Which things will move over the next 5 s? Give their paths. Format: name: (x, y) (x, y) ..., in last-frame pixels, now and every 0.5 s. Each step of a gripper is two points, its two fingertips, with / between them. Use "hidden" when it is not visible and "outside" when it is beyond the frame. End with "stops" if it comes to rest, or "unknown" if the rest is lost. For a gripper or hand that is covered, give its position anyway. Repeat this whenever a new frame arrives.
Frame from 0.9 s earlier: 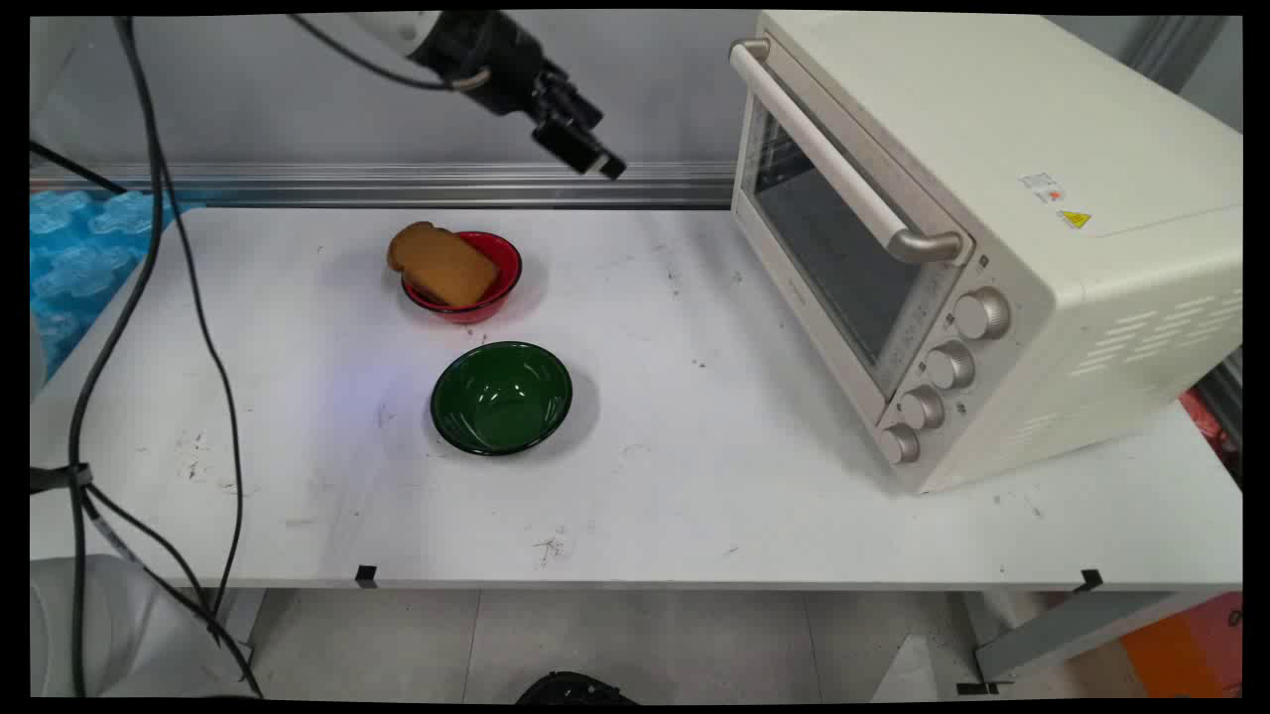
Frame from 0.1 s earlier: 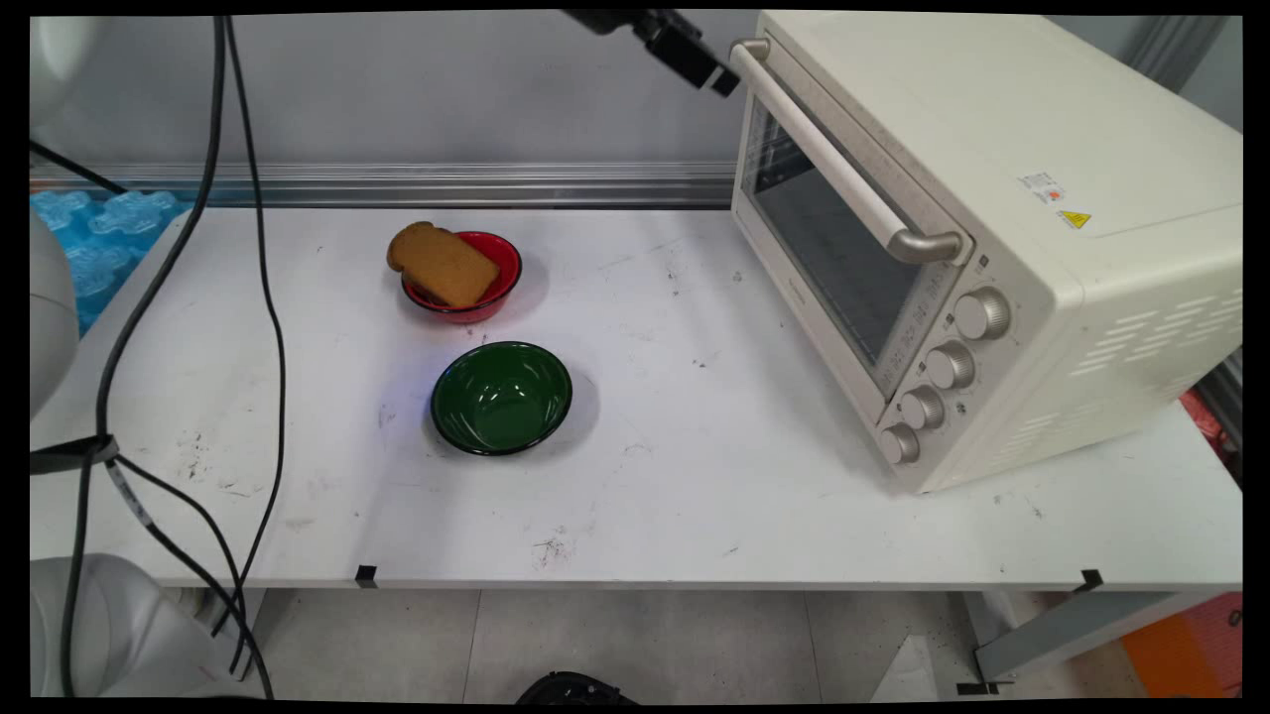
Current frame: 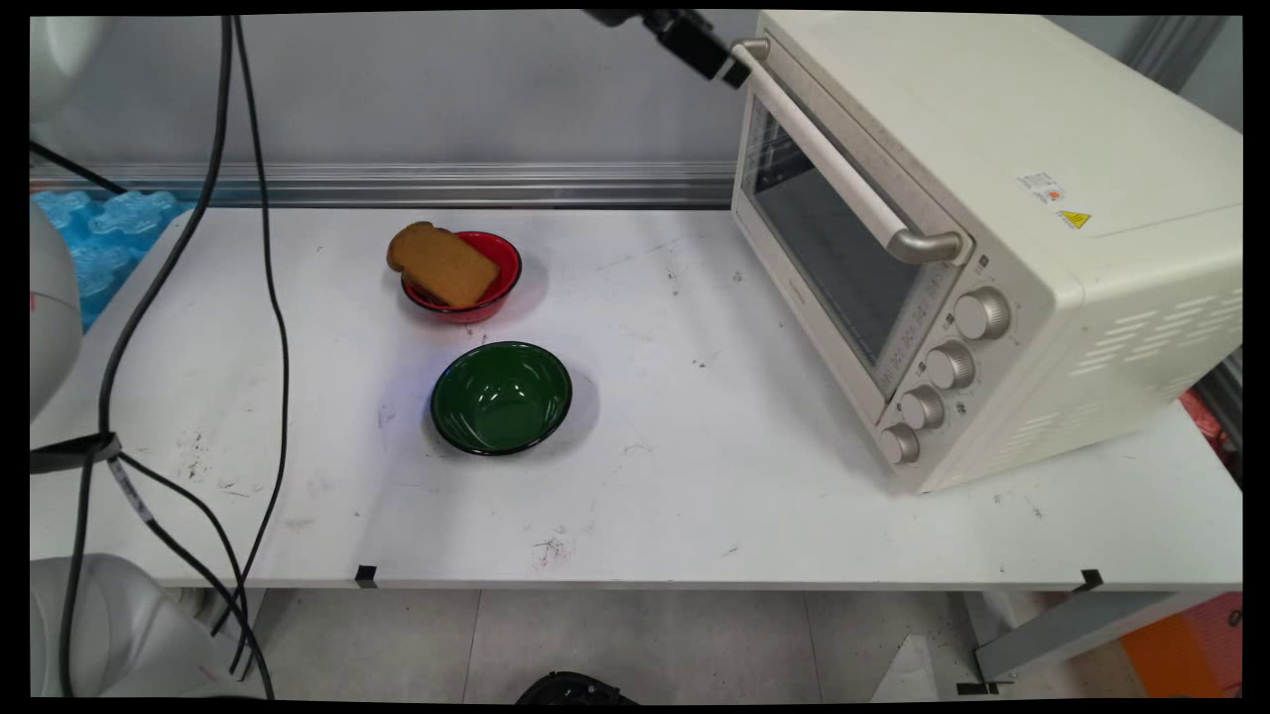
cream toaster oven door with glass and handle: (833, 216) (833, 216) (833, 216) (833, 216) (833, 216) (832, 216) (822, 219) (809, 224) (791, 232) (772, 243) (754, 256)
black robot gripper: (738, 83)/(740, 71) (775, 52)/(772, 40) (804, 61)/(800, 50) (820, 84)/(816, 72) (823, 106)/(819, 94) (823, 124)/(820, 112) (813, 137)/(809, 125) (790, 152)/(786, 140) (760, 173)/(756, 161) (729, 197)/(725, 186) (694, 223)/(690, 211)

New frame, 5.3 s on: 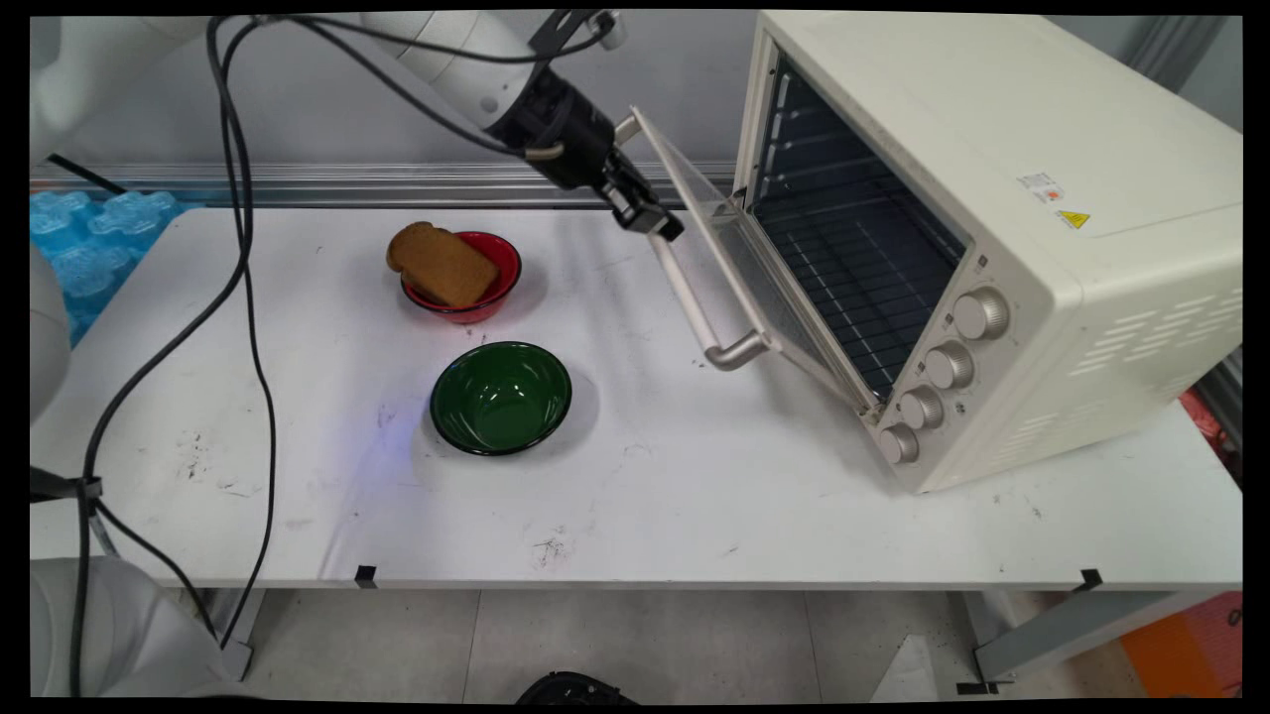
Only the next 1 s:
cream toaster oven door with glass and handle: (744, 264) (730, 277) (718, 290)
black robot gripper: (675, 236)/(671, 224) (656, 259)/(652, 248) (641, 284)/(639, 272)

